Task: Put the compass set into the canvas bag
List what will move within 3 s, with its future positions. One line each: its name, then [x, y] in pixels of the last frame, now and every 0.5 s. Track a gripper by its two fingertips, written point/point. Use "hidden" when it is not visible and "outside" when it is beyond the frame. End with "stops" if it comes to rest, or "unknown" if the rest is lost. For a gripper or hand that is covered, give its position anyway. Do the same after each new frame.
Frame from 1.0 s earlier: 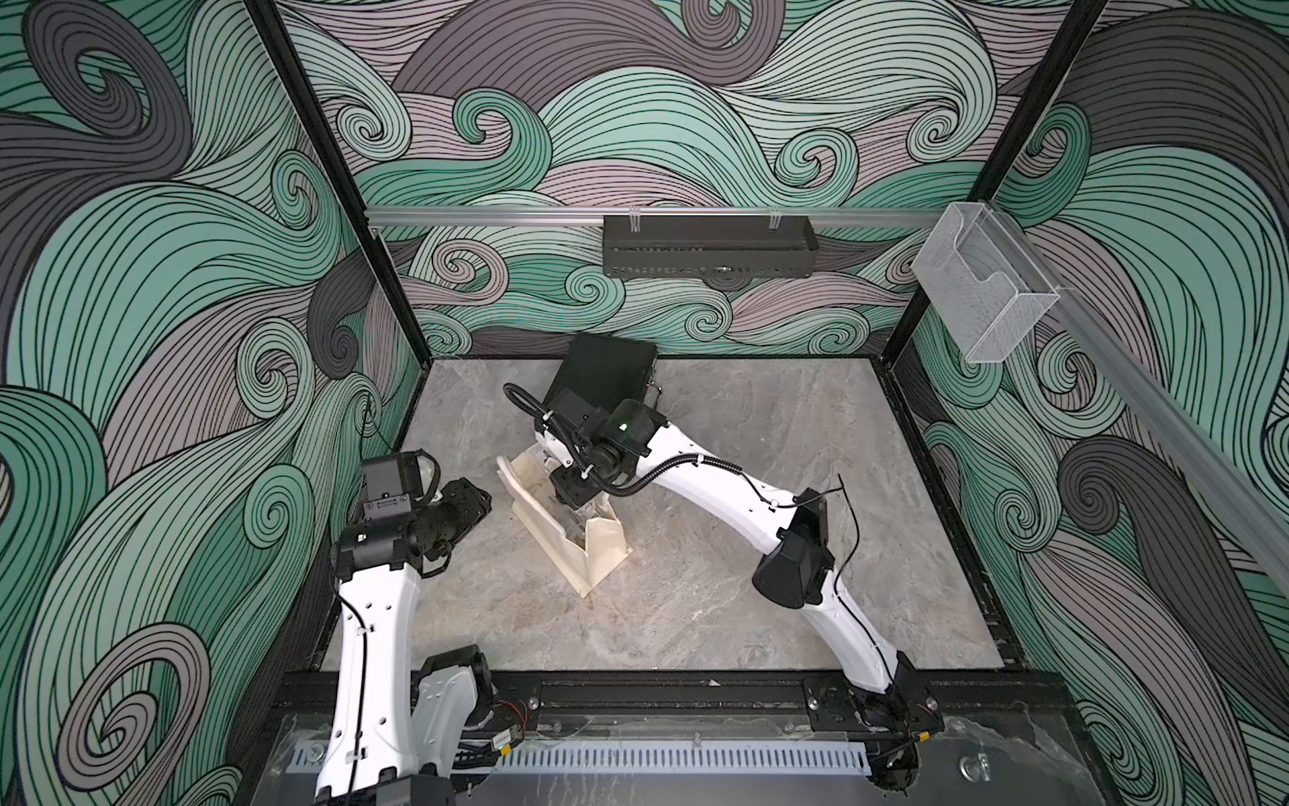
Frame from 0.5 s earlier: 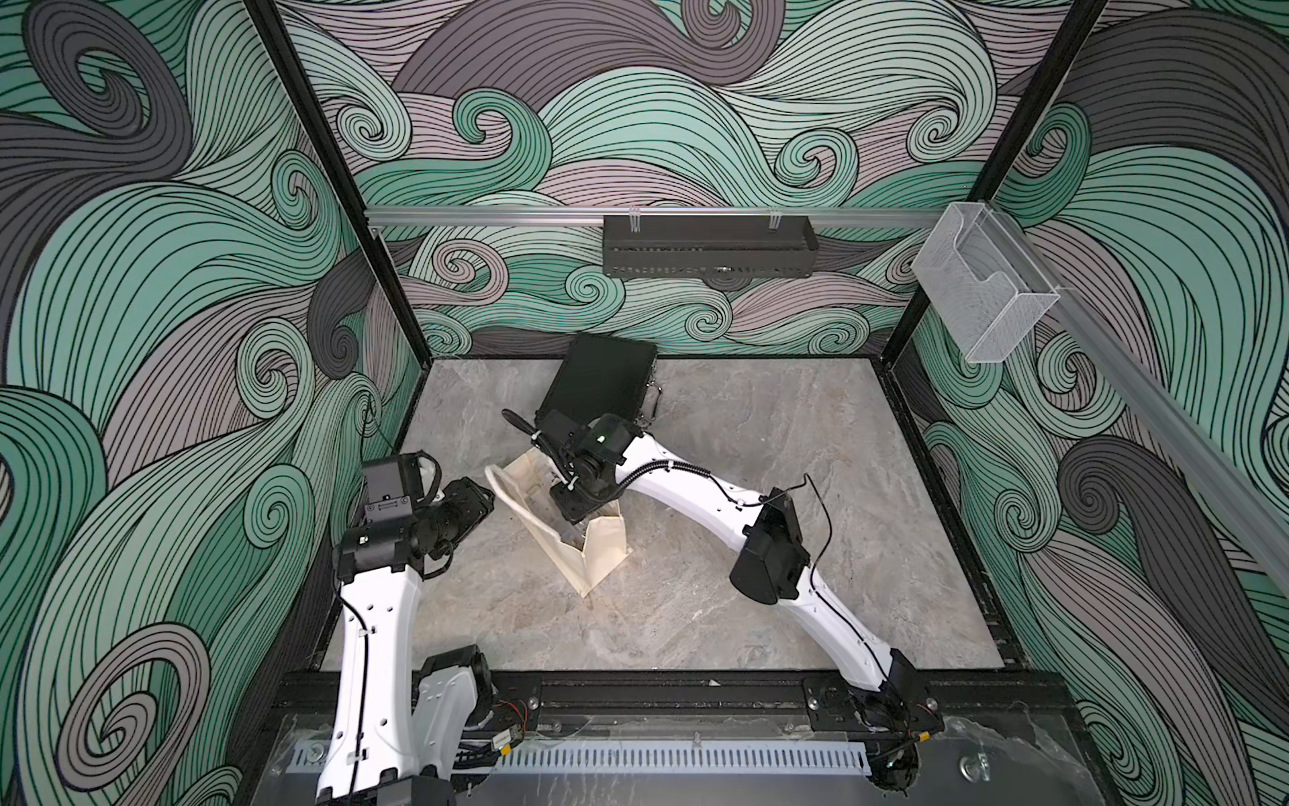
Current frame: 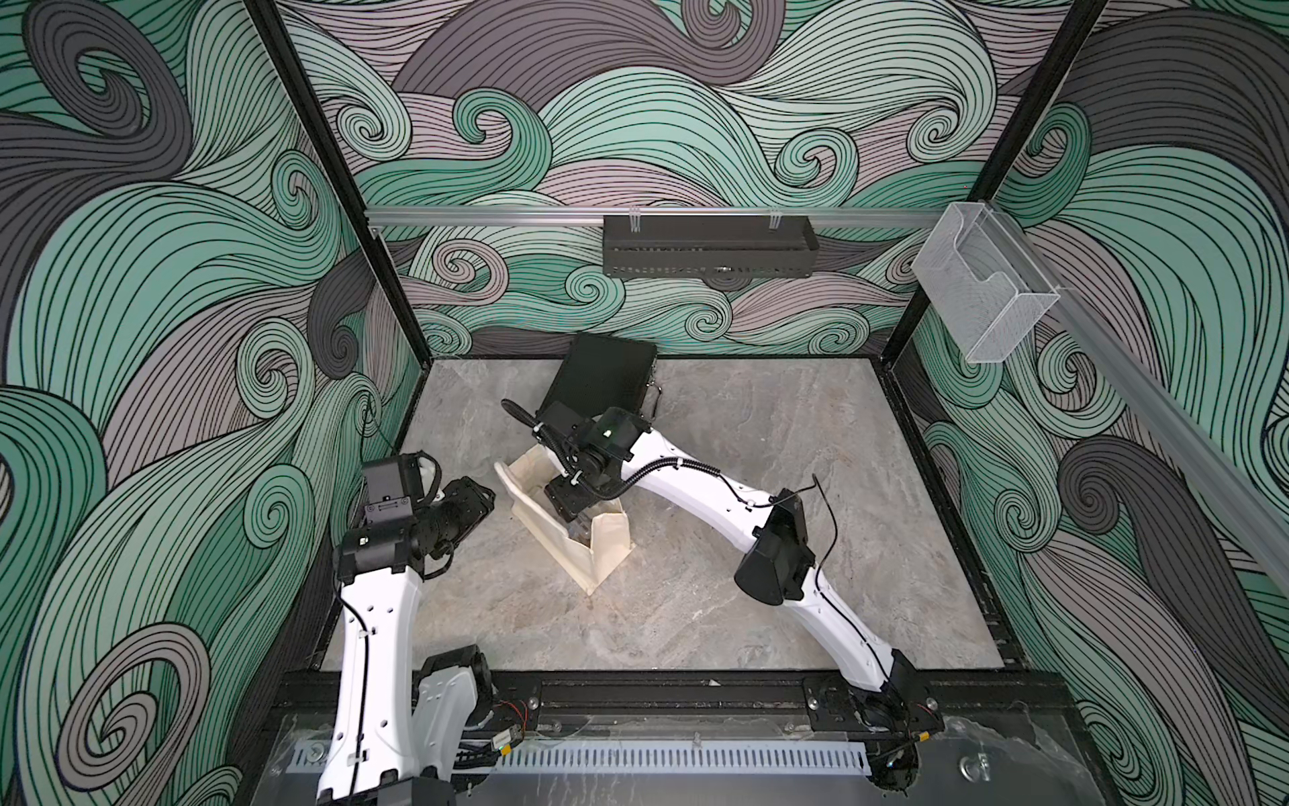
robot's left gripper: [470, 517]/[493, 493] [458, 510]/[483, 487] [424, 484]/[454, 467] [457, 495]/[489, 484] [471, 478]/[504, 472] [462, 471]/[509, 461] [462, 471]/[509, 462]
robot's right gripper: [560, 511]/[590, 491] [559, 447]/[593, 418] [756, 419]/[811, 410] [799, 479]/[849, 481] [808, 459]/[857, 464] [799, 463]/[846, 465] [797, 460]/[844, 460]

